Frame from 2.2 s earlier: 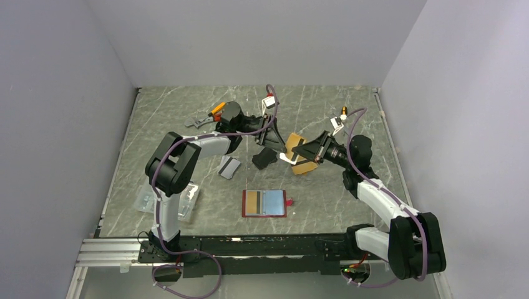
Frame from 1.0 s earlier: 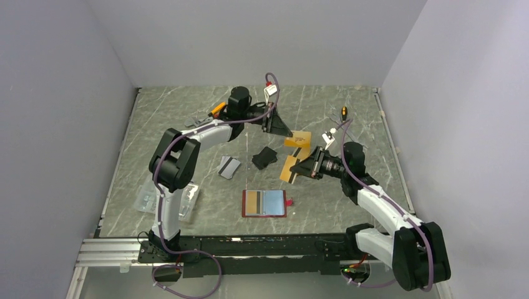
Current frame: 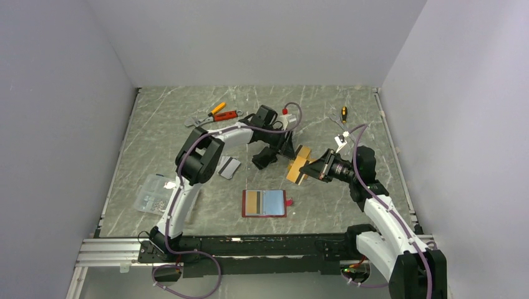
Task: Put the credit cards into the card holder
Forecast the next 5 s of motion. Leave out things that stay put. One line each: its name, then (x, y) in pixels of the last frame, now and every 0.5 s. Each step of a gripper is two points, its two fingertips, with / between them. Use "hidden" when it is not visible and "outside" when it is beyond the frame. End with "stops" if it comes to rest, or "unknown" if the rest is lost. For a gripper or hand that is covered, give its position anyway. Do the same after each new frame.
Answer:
gold card with black stripe: (298, 164) (298, 161) (292, 154) (286, 153) (280, 153) (279, 157) (278, 164) (284, 194) (288, 199) stops
robot's left gripper: (291, 157)/(296, 159) (281, 138)/(286, 140) (281, 156)/(281, 156) (280, 153)/(279, 153) (278, 152)/(278, 152) (278, 150)/(276, 150) (271, 147)/(270, 146) (254, 154)/(258, 164) (241, 190)/(243, 203) stops
robot's right gripper: (301, 168)/(301, 169) (300, 163)/(300, 163) (294, 152)/(294, 153) (285, 151)/(285, 152) (280, 152)/(280, 152) (278, 157)/(279, 157) (278, 162)/(278, 162) (283, 194)/(283, 195) (289, 200)/(289, 200) stops

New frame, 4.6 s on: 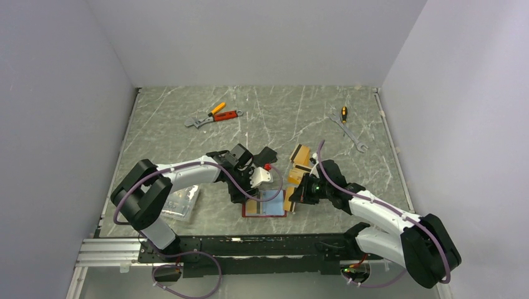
gold card with black stripe: (290, 200) (289, 199) (284, 202) (280, 203) (276, 201) (279, 202) (283, 199) (282, 201) (282, 197) (264, 196) (265, 197)
robot's left gripper: (243, 190)/(245, 202) (243, 190)/(245, 202) (243, 190)/(245, 202) (254, 179)/(255, 190) (268, 190)/(267, 201) (266, 194)/(264, 204) (265, 194)/(264, 203) (264, 193)/(263, 203) (250, 174)/(251, 185) (237, 174)/(239, 184) (244, 185)/(244, 194)
robot's right gripper: (290, 199)/(290, 199) (288, 199)/(289, 199) (284, 202)/(284, 202) (278, 201)/(279, 201) (274, 200)/(275, 200) (277, 201)/(277, 201) (283, 196)/(283, 196) (280, 200)/(280, 200) (276, 200)/(277, 200) (259, 192)/(259, 192) (263, 196)/(263, 196)

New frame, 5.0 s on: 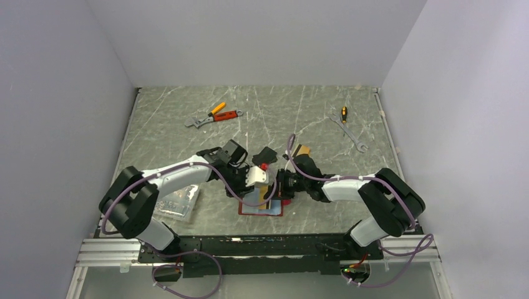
red card holder: (261, 202) (261, 202) (261, 202) (261, 202) (261, 202) (262, 202) (264, 202) (273, 202) stops
robot's left gripper: (244, 187)/(244, 196) (240, 193)/(240, 201) (241, 193)/(240, 201) (241, 194)/(240, 201) (241, 194)/(240, 201) (241, 195)/(240, 201) (241, 196)/(240, 201) (241, 196)/(240, 201) (253, 188)/(252, 193) (258, 198)/(257, 202) (261, 198)/(260, 202)

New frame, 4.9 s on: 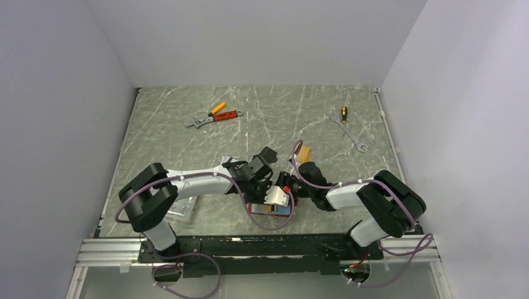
gold card with black stripe: (268, 204) (266, 204) (268, 205) (264, 204) (260, 203) (259, 202) stops
robot's left gripper: (260, 199)/(259, 203) (261, 199)/(260, 202) (254, 192)/(252, 202) (250, 194)/(249, 201) (250, 194)/(249, 202) (249, 195)/(247, 203) (248, 196)/(247, 203) (249, 196)/(247, 203) (241, 168)/(242, 179) (245, 193)/(245, 196) (247, 198)/(247, 199)
robot's right gripper: (265, 198)/(271, 200) (273, 198)/(279, 201) (276, 201)/(278, 201) (270, 202)/(273, 203) (264, 202)/(268, 203) (272, 201)/(275, 202) (270, 203)/(270, 203) (267, 202)/(268, 202) (280, 194)/(290, 198) (284, 207)/(296, 213) (280, 205)/(288, 210)

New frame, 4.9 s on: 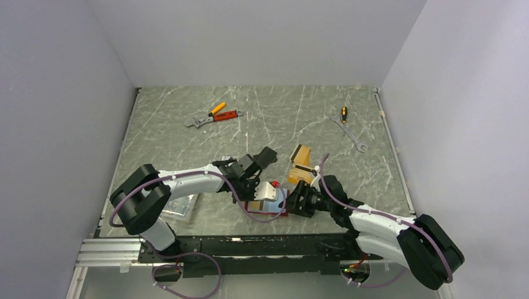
red card holder: (267, 201) (266, 199) (266, 198) (266, 198) (266, 198) (268, 196) (268, 184) (256, 179) (252, 183) (258, 188) (262, 200)
robot's left gripper: (247, 198)/(247, 199) (247, 199)/(247, 200) (247, 199)/(247, 199) (247, 199)/(247, 199) (247, 199)/(247, 199) (246, 198)/(246, 199) (239, 160)/(240, 165) (233, 158)/(234, 162) (239, 176)/(238, 180) (245, 184)/(243, 187) (251, 193)/(251, 196)
robot's right gripper: (279, 205)/(288, 210) (280, 202)/(286, 206) (280, 202)/(284, 205) (279, 197)/(283, 200) (278, 199)/(284, 202) (273, 197)/(277, 199) (272, 184)/(273, 184) (259, 185)/(260, 184) (263, 181)/(264, 181) (256, 187)/(256, 187) (267, 204)/(267, 204)

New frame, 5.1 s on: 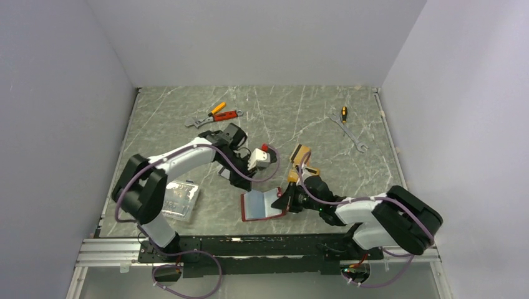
red card holder: (263, 204) (246, 196) (252, 189) (258, 189) (265, 200) (268, 202) (273, 202) stops
robot's left gripper: (251, 186)/(251, 189) (245, 167)/(245, 170) (245, 183)/(244, 186) (249, 190)/(249, 192) (257, 197)/(257, 199) (259, 200)/(259, 202) (262, 200)/(262, 202) (266, 201)/(265, 203) (269, 202)/(269, 204) stops
robot's right gripper: (272, 205)/(272, 205) (254, 195)/(255, 195) (261, 185)/(261, 184) (258, 189)/(258, 188) (262, 198)/(263, 198) (263, 200)/(268, 202) (268, 196)/(277, 199) (275, 191)/(288, 196) (290, 197)/(294, 199) (297, 196)/(304, 199) (300, 191)/(304, 194)

